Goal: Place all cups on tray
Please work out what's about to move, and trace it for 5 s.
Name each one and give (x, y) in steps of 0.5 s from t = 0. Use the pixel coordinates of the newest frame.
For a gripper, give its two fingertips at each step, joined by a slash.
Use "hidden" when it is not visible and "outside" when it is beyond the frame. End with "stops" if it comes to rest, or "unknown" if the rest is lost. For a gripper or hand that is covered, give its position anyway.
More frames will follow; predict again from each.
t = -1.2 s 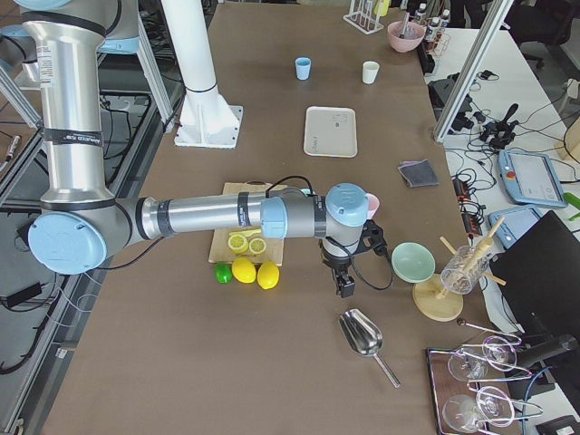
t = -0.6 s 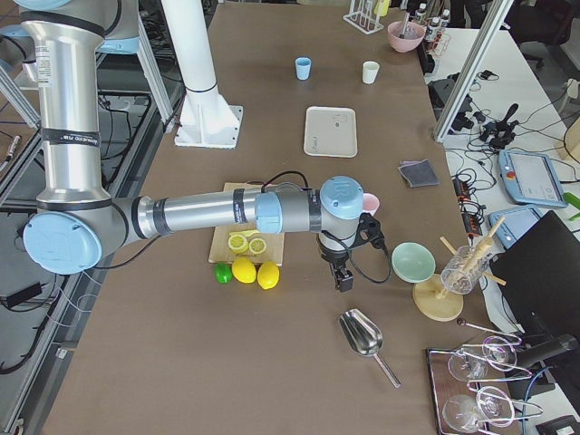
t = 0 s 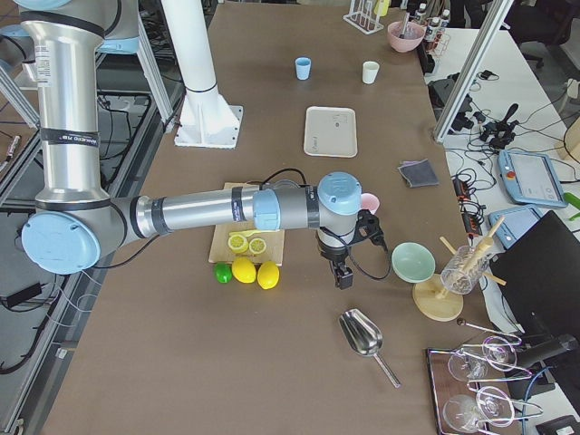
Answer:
green cup: hidden hidden hidden hidden hidden (306, 204) (306, 204) (306, 201) (305, 199) (313, 173) hidden
robot's left gripper: outside outside outside outside outside/(319, 2) (320, 5)/(319, 10) (320, 9)/(319, 15) (320, 10)/(319, 16) (319, 12)/(319, 18) (313, 27)/(313, 34) (308, 46)/(307, 54)
robot's right gripper: (325, 255)/(339, 284) (322, 253)/(337, 282) (321, 255)/(337, 282) (318, 251)/(334, 278) (317, 227)/(329, 254) (311, 200)/(316, 225) (302, 194)/(306, 217) (302, 200)/(305, 216) (304, 204)/(304, 205) (315, 176)/(315, 176) (315, 156)/(315, 157)

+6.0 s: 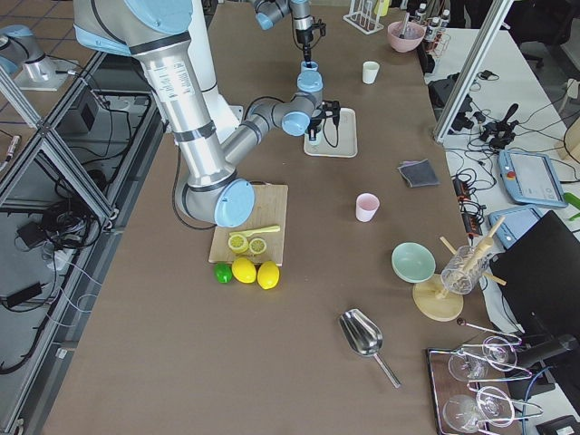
blue cup: (309, 72) (316, 88) (322, 105) (325, 113) stops
pink cup: (366, 208) (366, 208) (366, 208) (366, 208) (366, 208) (366, 208) (362, 179) (357, 150) (350, 131) (343, 129) (344, 135)
robot's left gripper: (310, 68)/(310, 69) (322, 83)/(322, 83) (326, 101)/(326, 102) (332, 96)/(334, 102) (351, 50)/(353, 59) (366, 28)/(366, 40) (371, 37)/(371, 48) (370, 53)/(370, 63) (365, 65)/(366, 71) (367, 73)/(367, 73) (350, 95)/(350, 95)
robot's right gripper: (313, 138)/(313, 139) (316, 134)/(316, 140) (338, 133)/(337, 152) (364, 175)/(366, 195) (367, 208)/(370, 226) (362, 209)/(363, 225) (363, 202)/(364, 209) (362, 156)/(362, 157) (345, 131)/(345, 131) (342, 130)/(341, 131) (349, 123)/(347, 135)

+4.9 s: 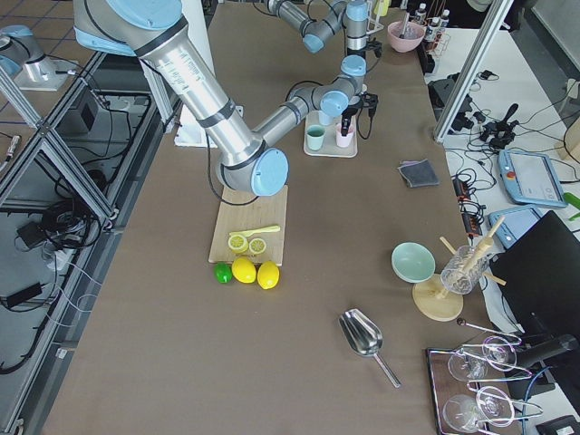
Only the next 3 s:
robot's left gripper: (355, 89)/(355, 90) (340, 104)/(340, 104) (351, 69)/(351, 78) (349, 28)/(346, 37) (340, 1)/(334, 10) outside/(325, 5) outside/(321, 5)
robot's right gripper: (345, 127)/(344, 135) (358, 120)/(355, 139) (364, 133)/(362, 154) (355, 169)/(356, 192) (338, 204)/(342, 228) (326, 224)/(331, 249) (323, 233)/(328, 259)

